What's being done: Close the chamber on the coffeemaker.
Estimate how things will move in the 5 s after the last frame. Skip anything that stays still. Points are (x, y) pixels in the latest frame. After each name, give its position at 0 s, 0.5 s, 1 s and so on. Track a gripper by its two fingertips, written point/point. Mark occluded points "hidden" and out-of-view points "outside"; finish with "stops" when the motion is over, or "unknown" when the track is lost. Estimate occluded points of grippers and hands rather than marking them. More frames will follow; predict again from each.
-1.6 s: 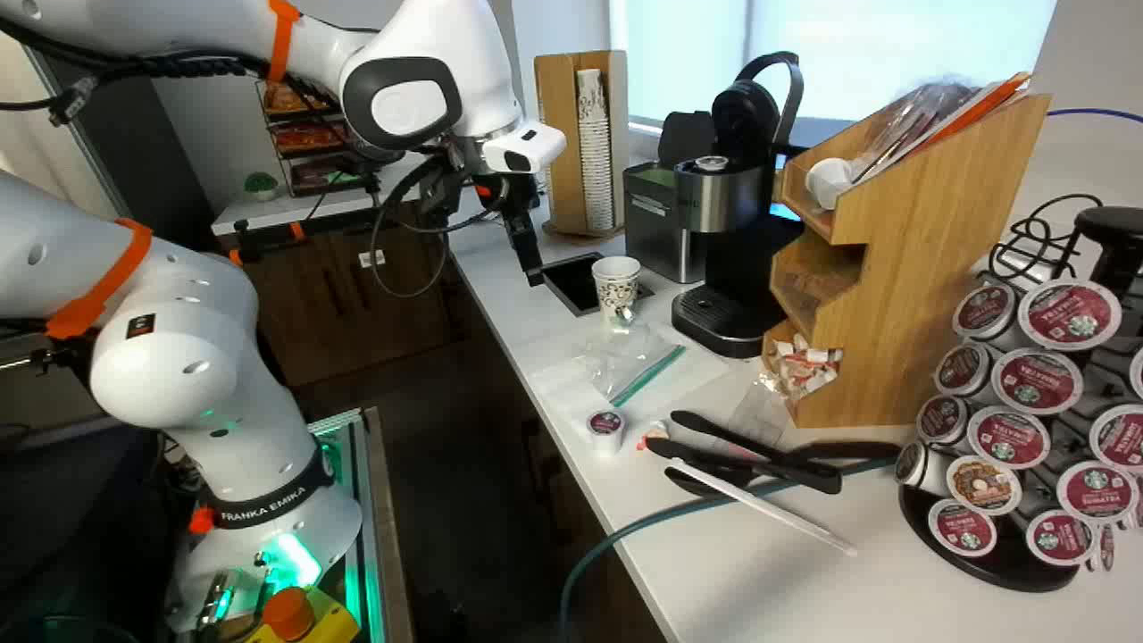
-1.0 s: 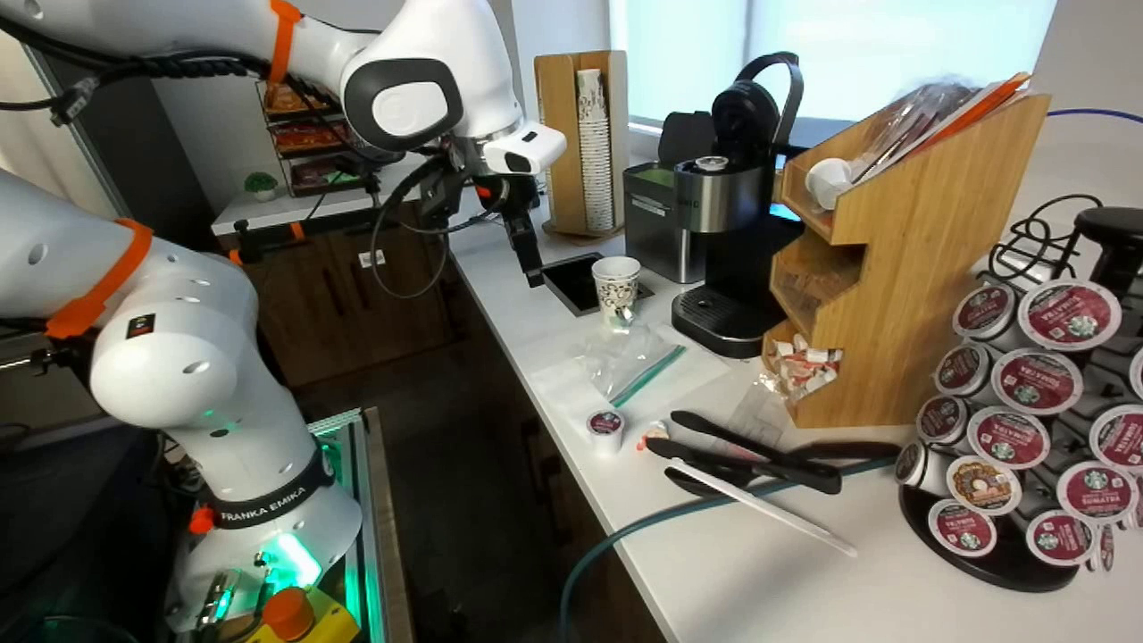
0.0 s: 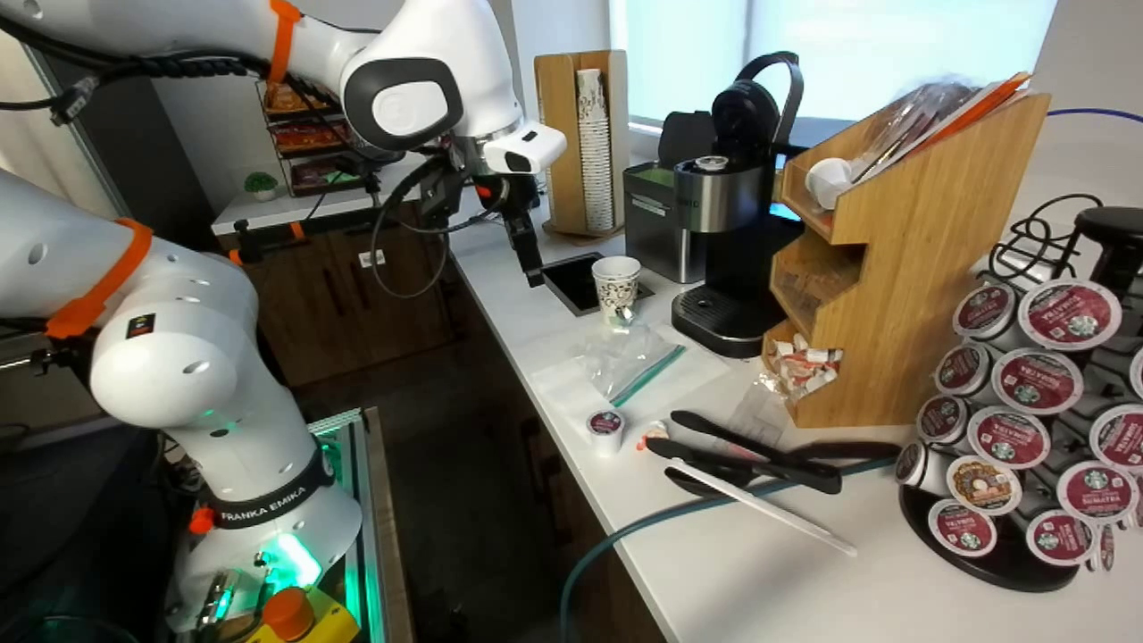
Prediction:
gripper: (538, 285)/(527, 254) (588, 242)/(582, 210) (678, 144)/(657, 128) (684, 137)/(663, 121) (750, 22)/(711, 21) outside outside outside outside (830, 1)/outside (827, 34)/(784, 24)

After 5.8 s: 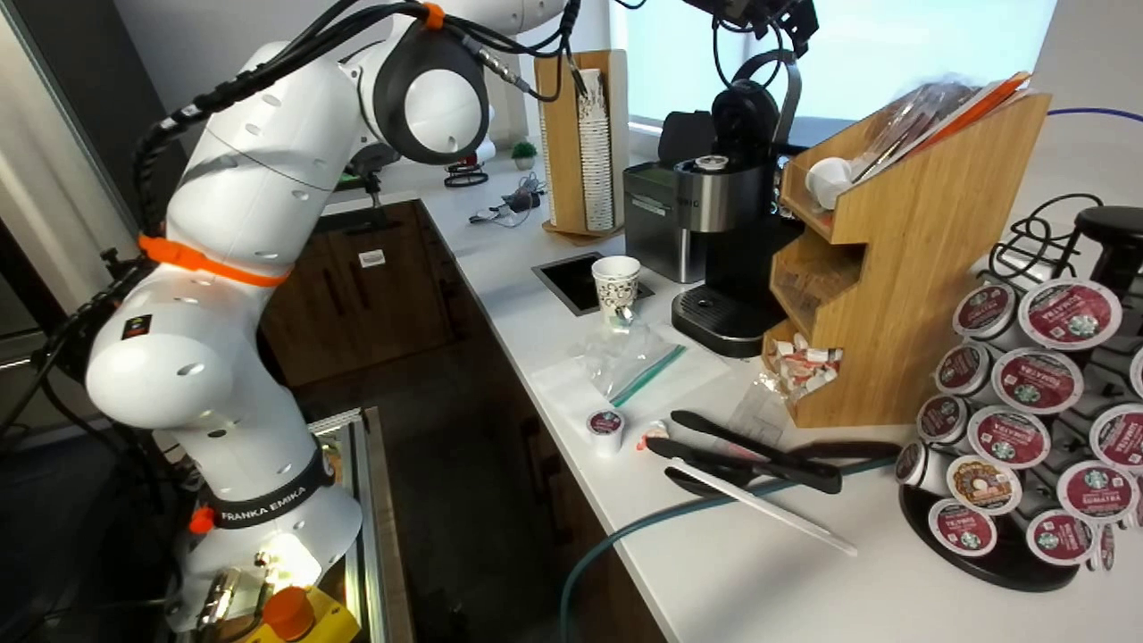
gripper: (804, 56)/(766, 39) (796, 55)/(759, 39) (745, 63)/(711, 45) (708, 79)/(677, 58) (684, 89)/(657, 65) (754, 40)/(717, 27) (832, 28)/(784, 32) (824, 38)/(777, 39) (824, 39)/(777, 39) (815, 56)/(771, 53) (803, 76)/(760, 69)

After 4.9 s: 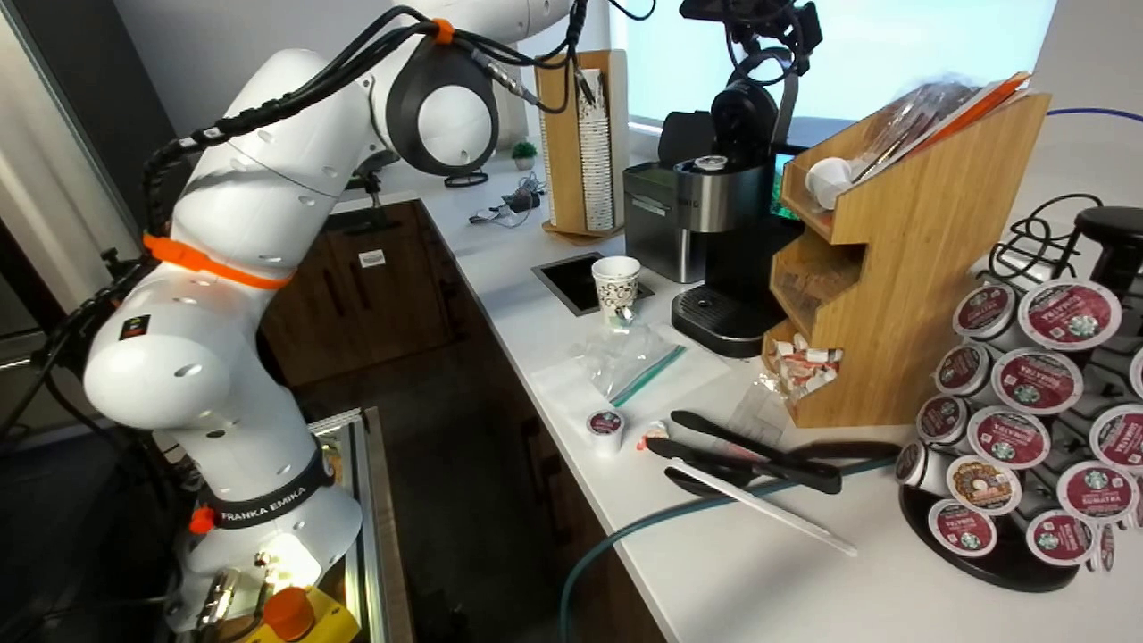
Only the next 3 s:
coffeemaker lid with silver handle: (752, 107) (734, 117) (728, 129) (725, 141) (725, 148) stops
gripper: (805, 74)/(762, 68) (758, 86)/(718, 79) (717, 104)/(679, 94) (698, 121)/(664, 107) (688, 140)/(655, 124) (719, 103)/(683, 96) (722, 86)/(685, 83)

